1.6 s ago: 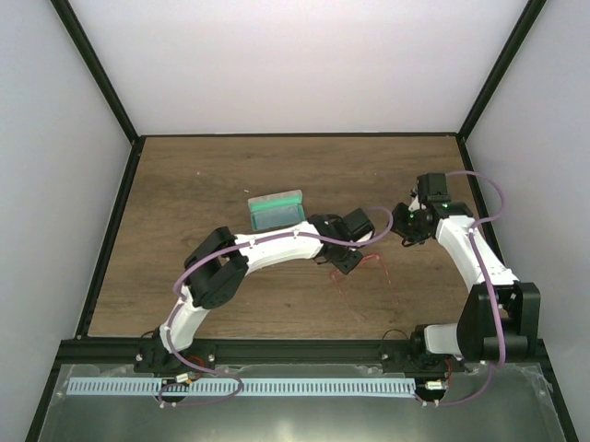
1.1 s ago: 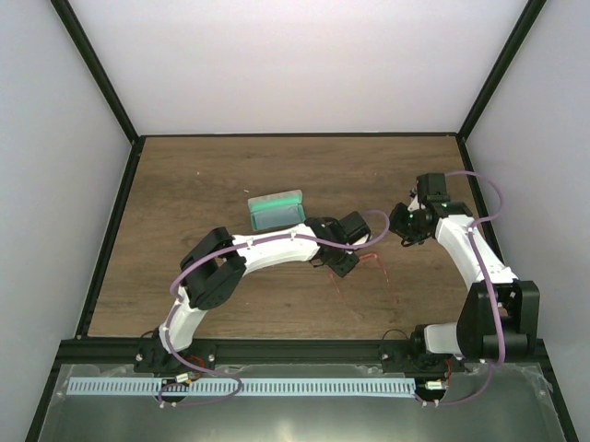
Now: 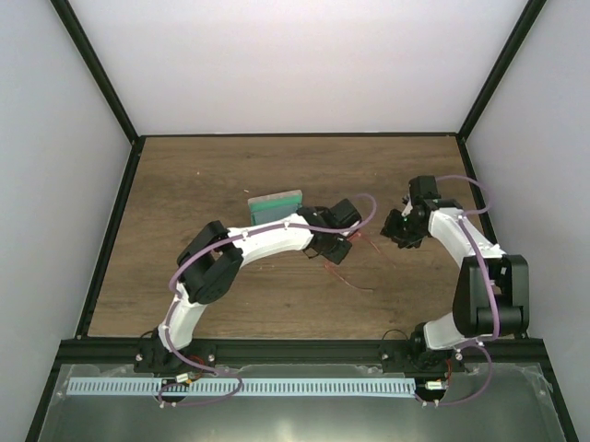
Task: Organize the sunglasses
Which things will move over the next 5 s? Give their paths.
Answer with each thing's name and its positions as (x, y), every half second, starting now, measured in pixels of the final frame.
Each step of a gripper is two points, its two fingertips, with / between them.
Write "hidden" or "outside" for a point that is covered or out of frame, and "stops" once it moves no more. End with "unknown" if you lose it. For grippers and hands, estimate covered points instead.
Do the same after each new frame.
red sunglasses: (350, 256) (349, 251) (347, 246) (346, 241) (345, 237) (345, 234) (342, 210) hidden hidden hidden hidden
robot's left gripper: (336, 252)/(336, 252) (335, 245)/(335, 245) (335, 240)/(335, 240) (335, 237)/(335, 237) (340, 232)/(340, 232) (335, 230)/(335, 230) (334, 206)/(334, 206) (335, 191)/(335, 191) (337, 189)/(337, 189) (341, 197)/(341, 197) (344, 210)/(344, 210)
robot's right gripper: (382, 232)/(392, 238) (363, 239)/(380, 244) (366, 230)/(383, 232) (368, 233)/(372, 233) (352, 232)/(357, 233) (344, 226)/(358, 230) (372, 199)/(390, 214) (367, 203)/(375, 220) (367, 207)/(371, 215) (364, 196)/(367, 200) (353, 190)/(360, 197)

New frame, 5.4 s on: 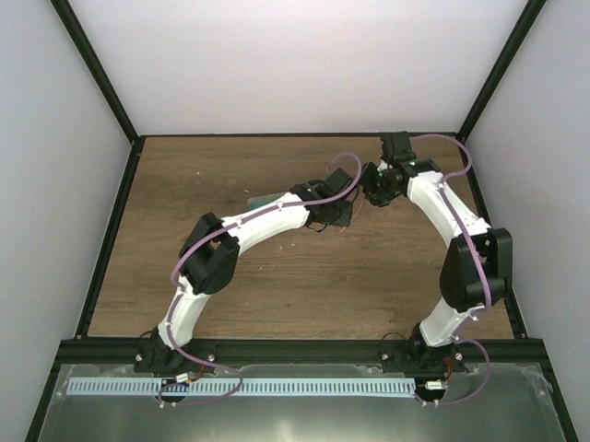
red sunglasses: (348, 209) (350, 209) (350, 210) (351, 211) (360, 218) (369, 239) (369, 253) stops
robot's left gripper: (340, 215)/(340, 215) (342, 215)/(342, 215) (344, 215)/(345, 215) (346, 217)/(347, 217) (350, 218)/(350, 218) (363, 244)/(363, 244) (357, 259)/(361, 259) (346, 245)/(353, 245) (291, 179)/(299, 182) (245, 173)/(266, 189) (247, 173)/(263, 188)
robot's right gripper: (351, 184)/(365, 195) (367, 214)/(372, 217) (365, 219)/(368, 221) (359, 207)/(362, 209) (379, 211)/(383, 214) (392, 216)/(398, 221) (389, 217)/(396, 222) (374, 234)/(385, 241) (358, 243)/(375, 250) (356, 246)/(374, 252) (360, 249)/(372, 253)

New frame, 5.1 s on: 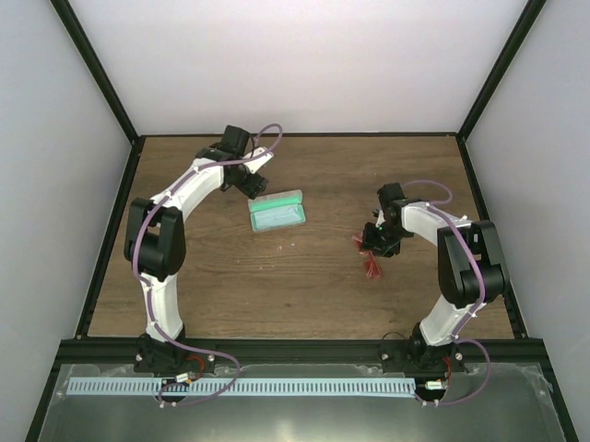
red sunglasses: (368, 257) (370, 257) (370, 257) (370, 257) (370, 257) (366, 253) (346, 245) (319, 238) (312, 239) stops
grey glasses case with green lining: (277, 211) (277, 211) (278, 212) (280, 215) (286, 222) (297, 232) (305, 238) (309, 239) stops
robot's left gripper: (247, 175)/(263, 189) (246, 180)/(262, 193) (249, 182)/(264, 194) (250, 182)/(270, 200) (255, 185)/(274, 202) (266, 211)/(284, 228) (273, 222)/(291, 238) (272, 226)/(289, 242) stops
robot's right gripper: (361, 250)/(372, 253) (367, 249)/(372, 250) (368, 249)/(372, 250) (368, 249)/(372, 250) (367, 249)/(371, 250) (365, 248)/(369, 249) (345, 233)/(349, 234) (314, 229)/(318, 230) (308, 234)/(312, 234) (306, 233)/(314, 233) (312, 227)/(321, 227)

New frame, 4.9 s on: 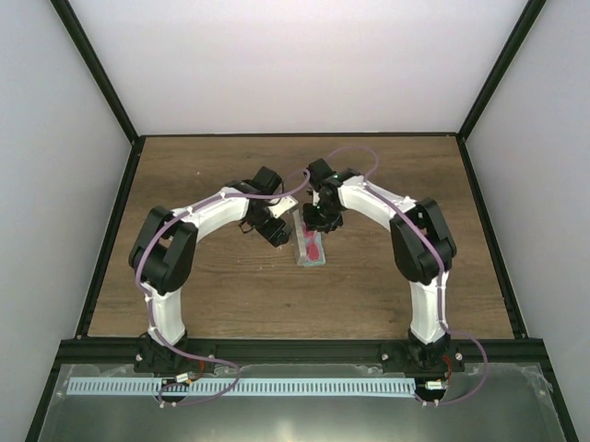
grey glasses case with green lining: (310, 239) (310, 239) (305, 239) (305, 240) (304, 241) (304, 241) (304, 241) (304, 241) (304, 241) (298, 242) (270, 253)
robot's left gripper: (268, 225)/(286, 241) (267, 223)/(285, 239) (277, 220)/(295, 234) (291, 221)/(308, 234) (288, 222)/(307, 234) (290, 194)/(320, 202) (278, 236)/(309, 233) (284, 236)/(315, 231) (289, 242)/(318, 238) (286, 246)/(308, 245) (246, 264)/(268, 265)
robot's right gripper: (308, 230)/(317, 230) (332, 237)/(337, 238) (319, 240)/(320, 240) (318, 240)/(319, 240) (316, 240)/(318, 241) (338, 223)/(360, 233) (340, 226)/(364, 238) stops

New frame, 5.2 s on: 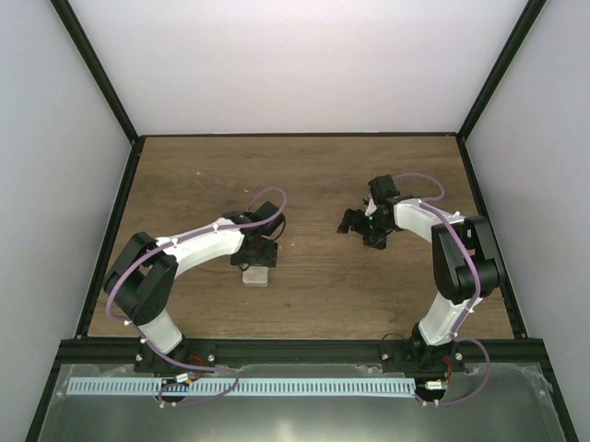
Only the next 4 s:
robot's left gripper: (245, 259)/(270, 261) (232, 229)/(266, 227) (180, 214)/(214, 205) (155, 199)/(187, 189) (162, 209)/(195, 206) (168, 207)/(200, 205) stops
robot's right gripper: (339, 230)/(364, 242) (352, 199)/(383, 209) (388, 208)/(419, 214) (387, 199)/(416, 198) (394, 213)/(426, 211) (386, 209)/(418, 206) (380, 208)/(411, 202) stops

